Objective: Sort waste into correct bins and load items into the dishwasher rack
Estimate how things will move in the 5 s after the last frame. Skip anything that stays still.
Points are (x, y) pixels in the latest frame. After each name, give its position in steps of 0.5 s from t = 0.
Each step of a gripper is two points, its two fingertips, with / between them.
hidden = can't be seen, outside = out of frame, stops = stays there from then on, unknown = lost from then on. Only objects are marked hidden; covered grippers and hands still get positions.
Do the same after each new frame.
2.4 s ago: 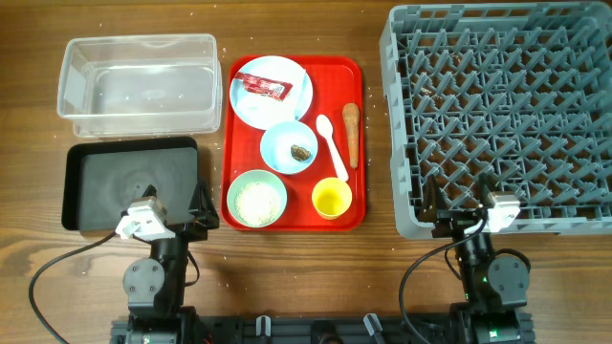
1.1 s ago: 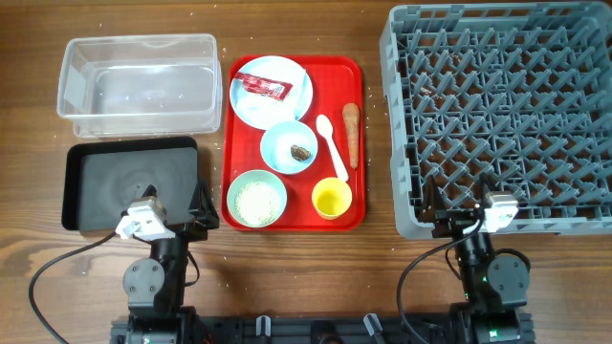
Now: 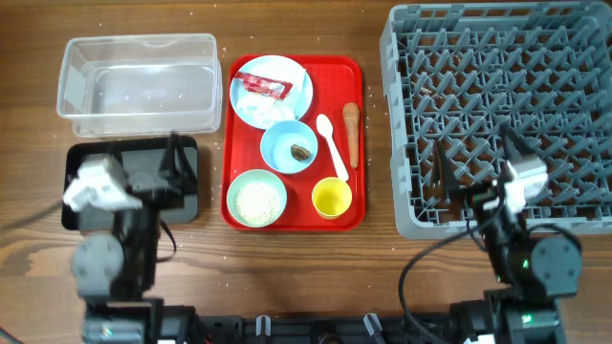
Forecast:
red wrapper: (264, 86) (264, 86) (264, 86) (265, 94) (249, 100) (166, 96) (149, 96) stops
white crumpled napkin: (273, 96) (273, 96) (273, 96) (276, 98) (265, 98) (196, 91) (183, 85) stops
green bowl: (256, 199) (256, 199) (256, 199) (256, 199) (256, 199) (256, 199) (256, 199) (256, 199) (256, 199) (252, 200) (239, 198)
white rice: (256, 204) (256, 204) (256, 204) (256, 204) (256, 204) (256, 204) (256, 204) (256, 204) (256, 204) (252, 205) (240, 205)
robot's left gripper: (119, 143)/(175, 134) (179, 20)/(232, 14) (259, 66)/(301, 72) (260, 90)/(286, 95) (275, 80)/(275, 80) (132, 65)/(162, 53) (126, 62)/(171, 42) (240, 99)/(284, 97) (250, 166)/(294, 166) (267, 201)/(290, 200) (274, 202)/(275, 202)
robot's right gripper: (436, 140)/(499, 123) (414, 96)/(468, 80) (405, 106)/(452, 105) (404, 110)/(451, 110) (403, 114)/(450, 114) (403, 113)/(450, 113) (403, 113)/(450, 113) (403, 114)/(450, 114) stops

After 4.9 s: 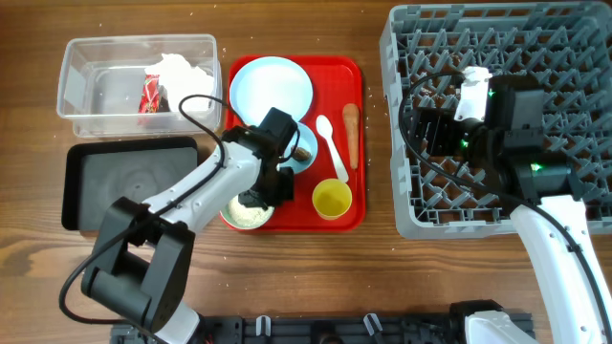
green bowl: (248, 201) (203, 188) (158, 175) (120, 158) (122, 153) (136, 155) (216, 181) (248, 191) stops
white rice: (249, 205) (204, 202) (160, 199) (123, 201) (132, 199) stops
light blue plate: (271, 93) (271, 93) (271, 93) (271, 93) (271, 93) (271, 93) (271, 93) (271, 93) (271, 93) (269, 89) (268, 79)
robot's left gripper: (276, 203)/(277, 203) (237, 162)/(238, 162) (152, 134)/(152, 134) (112, 148)/(112, 148) (102, 143)/(102, 143) (121, 142)/(121, 142) (264, 172)/(264, 172) (265, 157)/(306, 156) (292, 139)/(320, 149) (310, 147)/(312, 148) (311, 142)/(311, 142)

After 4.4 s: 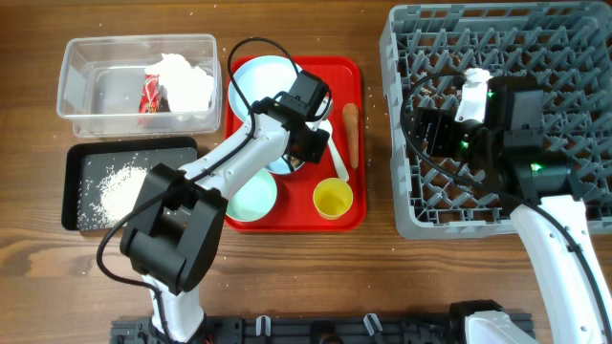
light blue bowl: (282, 147) (281, 143) (216, 140) (112, 166) (100, 170) (112, 175) (119, 186) (146, 156) (139, 151) (127, 150) (116, 150)
brown food scrap: (295, 159) (292, 154) hidden (86, 181) (90, 181) (102, 188) (114, 195) hidden hidden hidden hidden
light blue plate: (270, 91) (268, 81) stops
robot's left gripper: (309, 147)/(312, 149) (312, 141)/(312, 141) (237, 115)/(237, 115) (155, 140)/(155, 140) (124, 163)/(154, 144) (140, 161)/(141, 161) (142, 173)/(142, 173) (160, 138)/(160, 138) (121, 142)/(121, 142) (116, 137)/(116, 137) (96, 140)/(96, 140)

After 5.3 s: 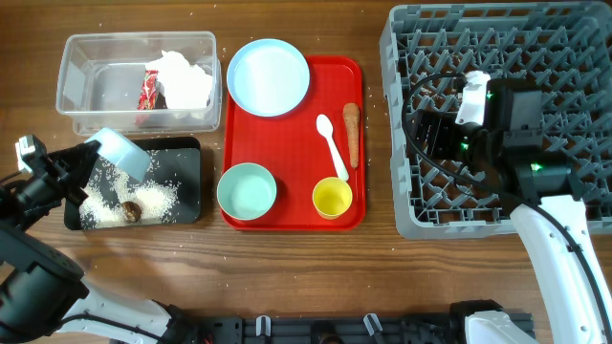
light blue bowl: (121, 153) (147, 72) (281, 117) (282, 135) stops
carrot: (352, 134) (352, 134) (352, 134) (352, 134) (352, 134) (352, 134) (350, 134) (346, 128) (338, 112) (161, 143) (145, 181)
robot's left gripper: (98, 143)/(98, 143) (136, 72)/(136, 72) (306, 112)/(306, 112) (292, 122)/(307, 123) (277, 115)/(321, 118) (319, 93)/(358, 101) (332, 117)/(362, 127) (346, 123)/(354, 125) (343, 97)/(348, 98) (157, 134)/(162, 131) (132, 181)/(143, 169)
robot's right gripper: (405, 122)/(451, 126) (405, 121)/(451, 125) (405, 121)/(451, 125) (406, 120)/(452, 124) (407, 106)/(454, 109) (410, 107)/(458, 111) (416, 109)/(465, 114) stops

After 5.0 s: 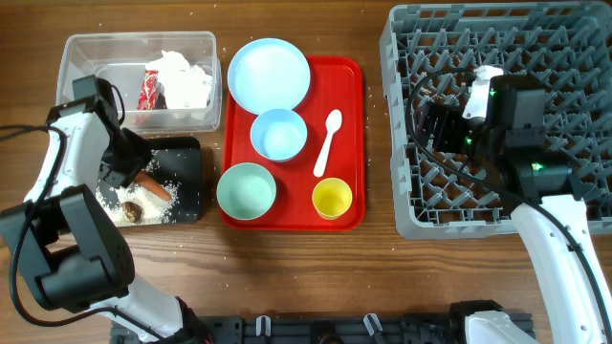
light blue bowl: (279, 135) (279, 135) (279, 135) (279, 135) (279, 135) (276, 136) (273, 137) (305, 102) (435, 33) (451, 31) (428, 49)
robot's left gripper: (132, 181)/(143, 169) (111, 140)/(134, 116) (252, 115)/(287, 112) (261, 114)/(303, 111) (179, 103)/(221, 81) (122, 117)/(158, 86) stops
robot's right gripper: (417, 113)/(465, 119) (417, 110)/(465, 117) (407, 100)/(453, 105) (352, 101)/(388, 101) (309, 85)/(338, 87) (293, 133)/(305, 134) (296, 137)/(301, 138) (340, 96)/(341, 96) outside (461, 25)/(461, 25) (409, 44)/(440, 17)

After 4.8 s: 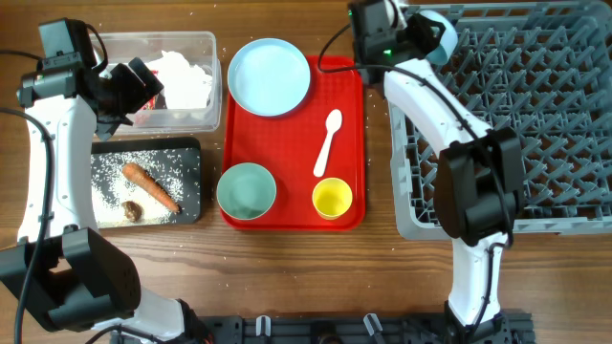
green bowl: (247, 191) (247, 191) (247, 191) (245, 192) (335, 113) (402, 73) (439, 72) (462, 81) (463, 97) (448, 112) (429, 132)
light blue bowl: (436, 37) (416, 66) (416, 66) (416, 66) hidden hidden hidden hidden (416, 66) stops
robot's right gripper: (434, 33)/(443, 26) (378, 39)/(412, 13) (246, 157)/(280, 137) (266, 182)/(275, 179) (297, 139)/(297, 139) (500, 92)/(500, 92) (493, 87)/(493, 87) (474, 75)/(475, 74) (471, 91)/(471, 90) (441, 95)/(447, 90) (385, 113)/(418, 86)

